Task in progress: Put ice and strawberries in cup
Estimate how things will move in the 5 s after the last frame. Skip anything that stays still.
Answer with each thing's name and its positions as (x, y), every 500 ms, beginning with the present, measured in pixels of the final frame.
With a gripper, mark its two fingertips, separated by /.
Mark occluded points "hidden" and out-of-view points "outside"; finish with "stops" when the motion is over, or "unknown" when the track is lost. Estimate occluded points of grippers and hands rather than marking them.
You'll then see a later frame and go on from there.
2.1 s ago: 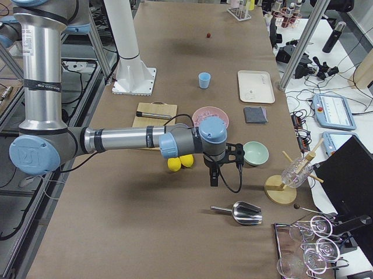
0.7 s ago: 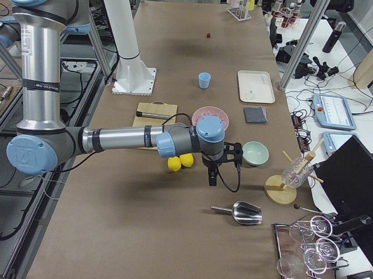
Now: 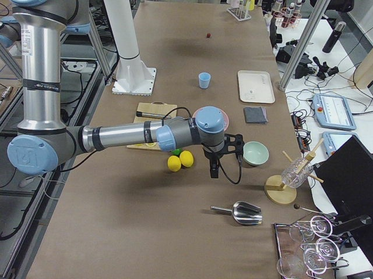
clear ice cube: hidden hidden (214, 126) (214, 126) (214, 126) (214, 126) (214, 126) (213, 126) (218, 114) (224, 96) (221, 85)
robot's right gripper: (216, 154)/(216, 174) (222, 132)/(222, 152) (229, 109)/(228, 126) (229, 98)/(229, 113) (221, 106)/(220, 119) (218, 113)/(217, 126) (216, 118)/(216, 129) (215, 120)/(215, 125) (219, 109)/(219, 115) (228, 88)/(228, 94) (223, 78)/(223, 83)

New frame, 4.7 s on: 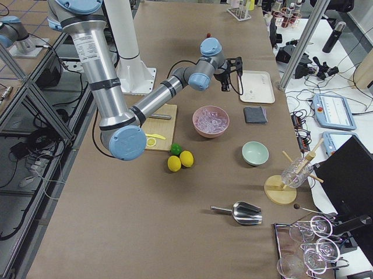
clear ice cube: (226, 91) (218, 82) (213, 78) (210, 77) (207, 76) (205, 76) hidden hidden hidden hidden hidden
robot's right gripper: (228, 84)/(228, 89) (220, 76)/(220, 81) (210, 68)/(211, 73) (207, 69)/(208, 74) (206, 72)/(207, 76) (204, 71)/(206, 76) (206, 71)/(208, 76) (212, 75)/(214, 84) (218, 87)/(220, 100) (219, 109)/(219, 121) (213, 109)/(213, 121)

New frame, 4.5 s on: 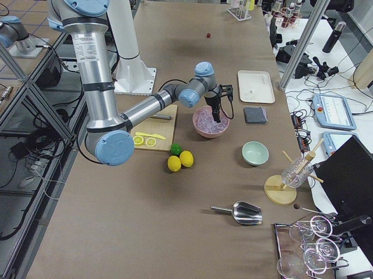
clear ice cube: (209, 128) (209, 128) (209, 128) (209, 128) (208, 126) (208, 124) (210, 123) (213, 115) (218, 99) (220, 85) (213, 77)
robot's right gripper: (218, 109)/(219, 122) (213, 109)/(213, 121) (210, 112)/(211, 124) (210, 117)/(210, 129) (208, 115)/(208, 126) (209, 117)/(209, 127) (210, 118)/(210, 123) (215, 117)/(215, 121) (220, 101)/(221, 105) (223, 82)/(223, 86) (215, 72)/(215, 76)

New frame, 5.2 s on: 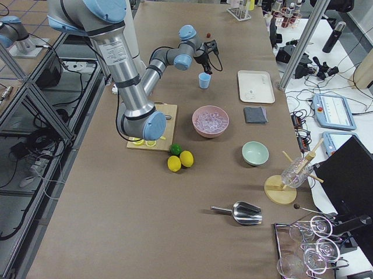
robot's right gripper: (210, 70)/(211, 74) (205, 72)/(206, 76) (203, 72)/(205, 76) (205, 72)/(206, 75) (204, 68)/(207, 75) (204, 66)/(208, 76) (209, 74)/(213, 85) (215, 88)/(218, 99) (218, 105)/(220, 117) (215, 115)/(215, 127) (210, 113)/(211, 124)

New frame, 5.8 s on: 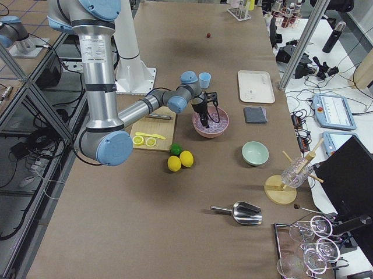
clear ice cube: (206, 127) (209, 122) (212, 117) (212, 105) (212, 91) (210, 78) (207, 76) (206, 75) hidden hidden hidden
robot's right gripper: (207, 119)/(208, 128) (207, 123)/(208, 126) (211, 117)/(211, 121) (220, 100)/(221, 104) (218, 83)/(219, 87) (210, 75)/(211, 78) (207, 73)/(208, 76) (206, 72)/(207, 75) (207, 73)/(209, 76) (207, 72)/(209, 75) (205, 68)/(210, 76)

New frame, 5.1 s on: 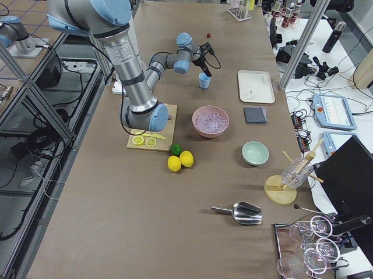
robot's left gripper: outside outside (222, 2)/(221, 7) (219, 14)/(218, 18) (220, 18)/(219, 22) (221, 19)/(220, 24) (222, 19)/(221, 24) (222, 19)/(221, 24) (222, 19)/(221, 24) (221, 21)/(220, 26) (220, 23)/(219, 28)
robot's right gripper: (205, 67)/(211, 76) (210, 72)/(216, 81) (218, 85)/(224, 95) (222, 95)/(228, 106) (230, 102)/(236, 115) (227, 128)/(230, 144) (226, 147)/(227, 163) (229, 151)/(228, 169) (229, 152)/(227, 171) (226, 158)/(225, 176) (222, 162)/(222, 180)

